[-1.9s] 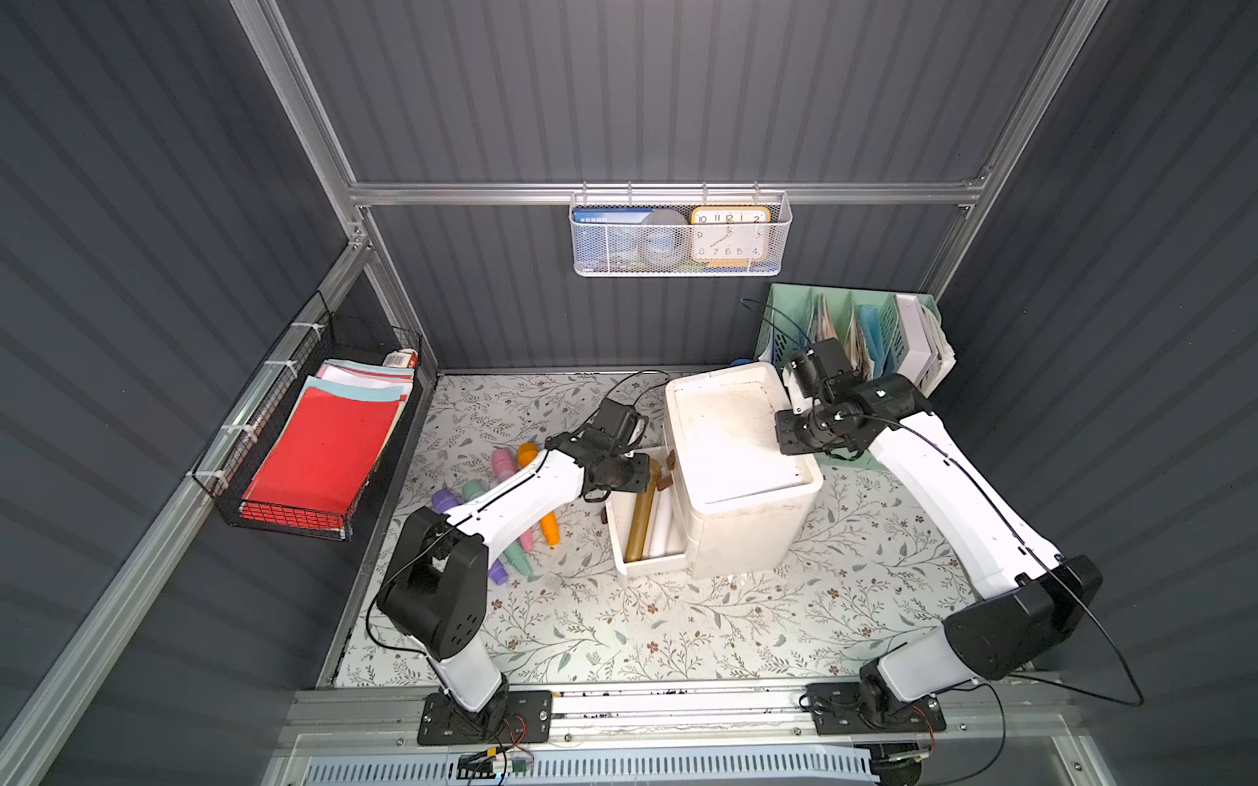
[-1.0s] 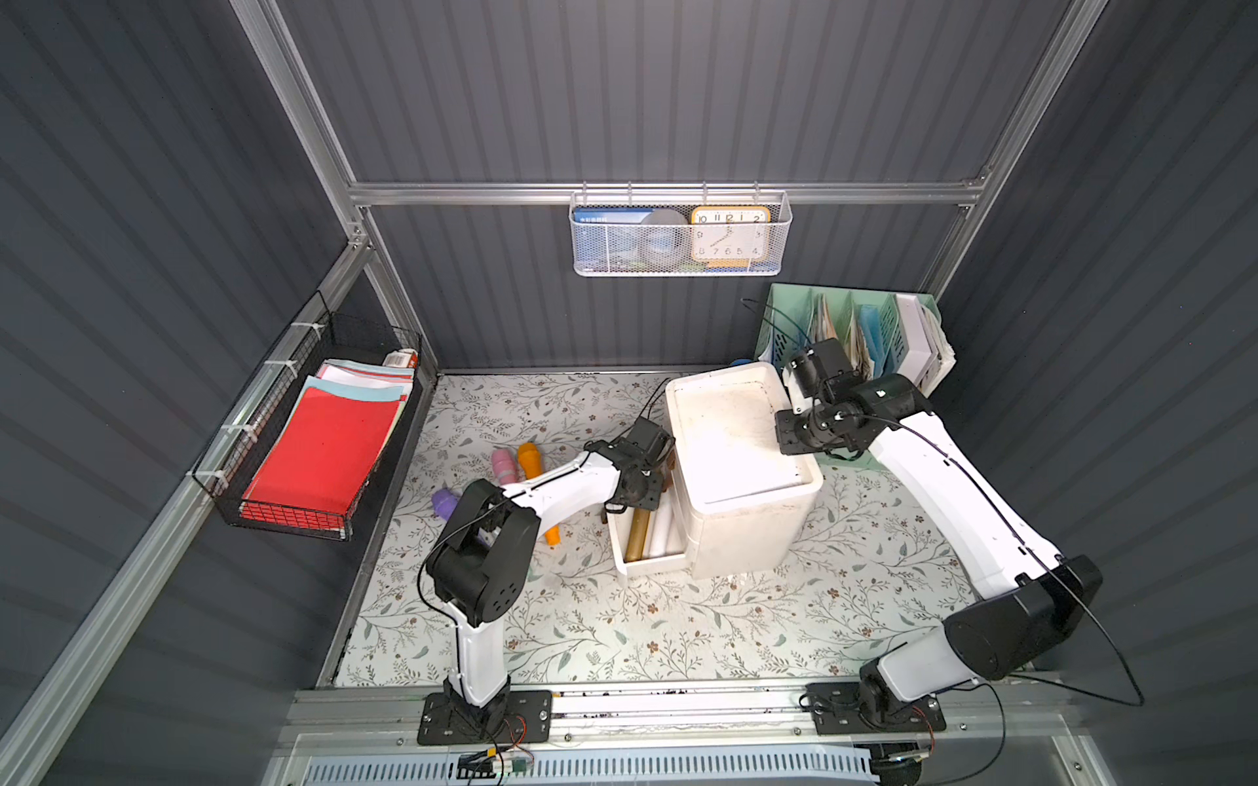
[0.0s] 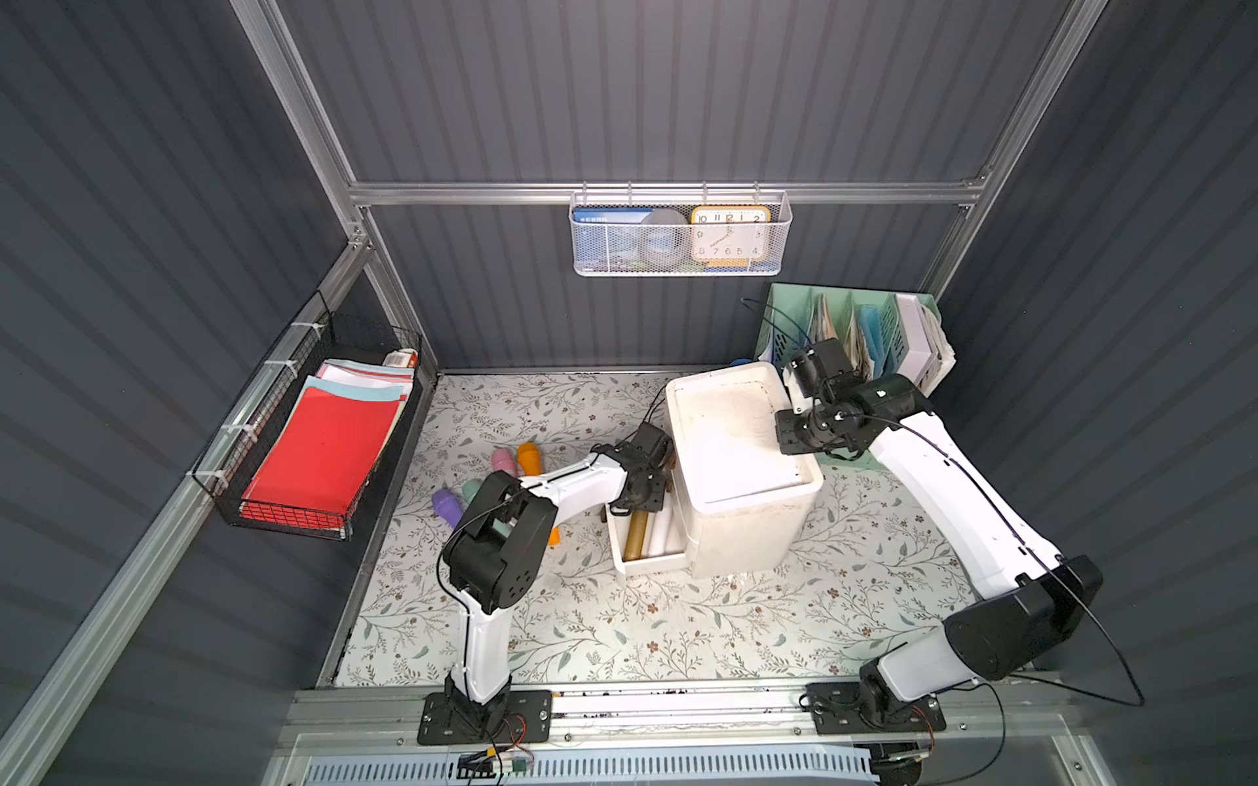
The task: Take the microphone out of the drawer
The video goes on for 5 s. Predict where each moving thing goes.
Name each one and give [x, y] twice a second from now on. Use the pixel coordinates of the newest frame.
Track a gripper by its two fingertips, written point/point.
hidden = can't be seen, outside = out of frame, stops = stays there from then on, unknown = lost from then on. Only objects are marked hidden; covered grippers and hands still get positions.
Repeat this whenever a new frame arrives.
gold microphone: [641, 509] [639, 509] [641, 498] [632, 481] [588, 470] [574, 491] [572, 503] stops
left gripper: [637, 501]/[651, 503] [635, 499]/[649, 501] [635, 483]/[651, 485] [626, 469]/[642, 471] [580, 462]/[598, 462] [566, 481]/[582, 481] [564, 493]/[580, 493] [562, 499]/[584, 497] [563, 490]/[586, 488] [564, 481]/[588, 479] [599, 486]/[614, 479]

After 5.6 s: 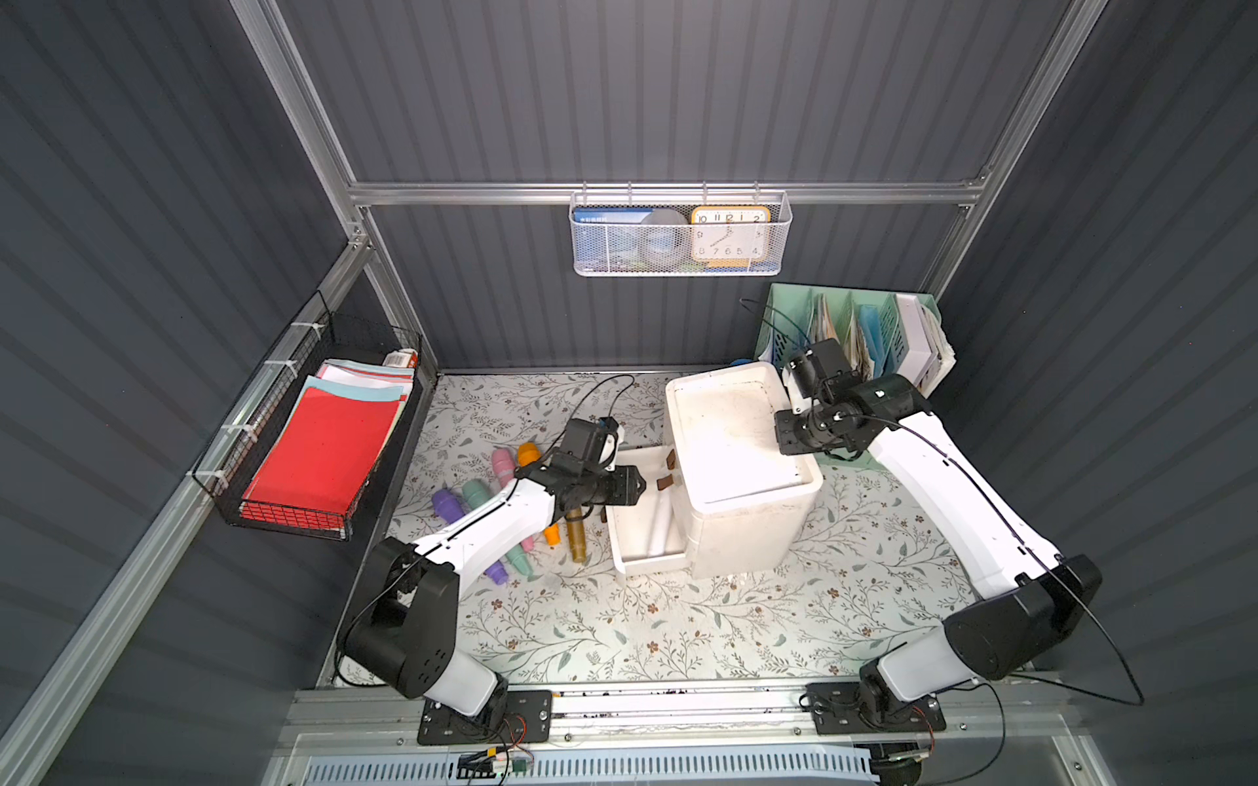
white microphone: [662, 507] [662, 507] [657, 507] [650, 507] [649, 507] [649, 507] [649, 505] [645, 489] [639, 466] [590, 452] [586, 470]
left gripper: [641, 491]/[645, 477] [658, 516]/[664, 499] [654, 522]/[668, 511] [642, 520]/[663, 519] [641, 519]/[657, 521] [639, 519]/[655, 521] [639, 515]/[657, 517] [637, 503]/[655, 505] [629, 487]/[647, 489] [584, 474]/[601, 474] [580, 487]/[598, 487]

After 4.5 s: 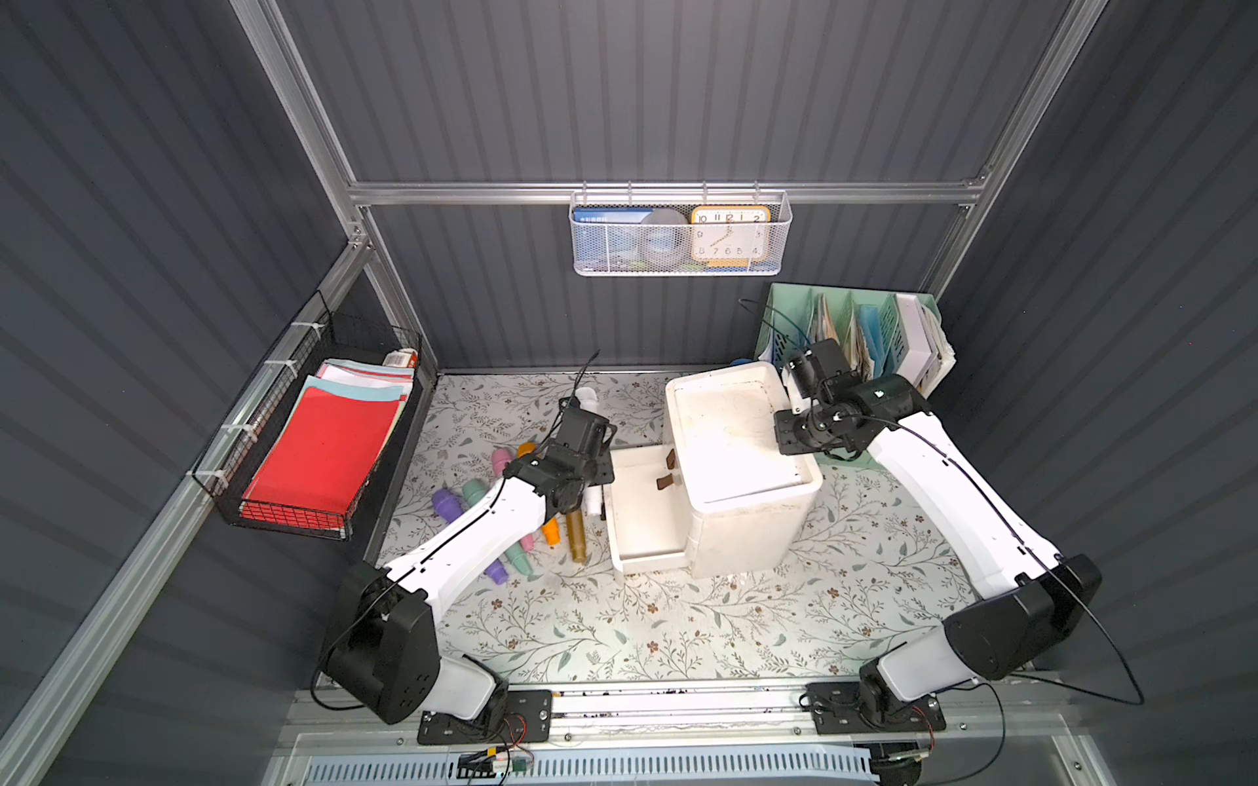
white microphone: [590, 452] [586, 470] [588, 487] [588, 493] stops
left gripper: [584, 474]/[601, 474] [580, 487]/[598, 487] [582, 503]/[598, 503] [580, 509]/[598, 509] [580, 512]/[596, 512] [575, 511]/[597, 511] [571, 498]/[594, 497] [580, 500]/[596, 495] [592, 506]/[599, 496] [606, 508]/[607, 497] [622, 506]/[622, 496]

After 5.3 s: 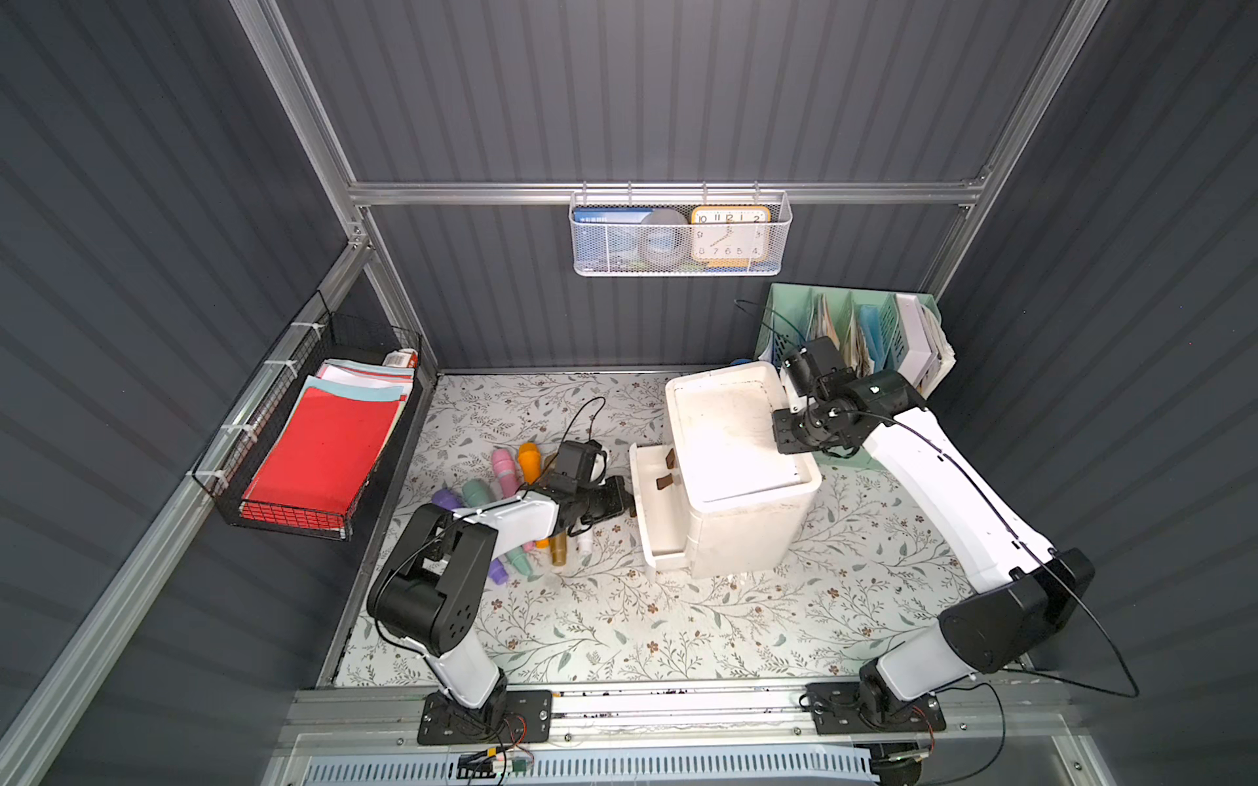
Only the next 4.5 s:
white plastic drawer: [682, 507] [702, 504] [717, 503] stops
left gripper: [631, 505]/[631, 495] [649, 501]/[649, 491] [664, 497]/[664, 488] [666, 496]/[664, 486] [653, 482]/[652, 472] [600, 475]/[597, 450] [561, 507]/[560, 482] [548, 509]/[547, 484] [541, 500]/[538, 474] [535, 497]/[529, 470]
right gripper: [792, 444]/[804, 442] [792, 444]/[804, 442] [792, 444]/[804, 442] [792, 444]/[804, 442] [784, 438]/[798, 436] [799, 429]/[814, 424] [832, 481]/[840, 462] [826, 511]/[834, 486] [816, 513]/[826, 488] [820, 501]/[830, 477]

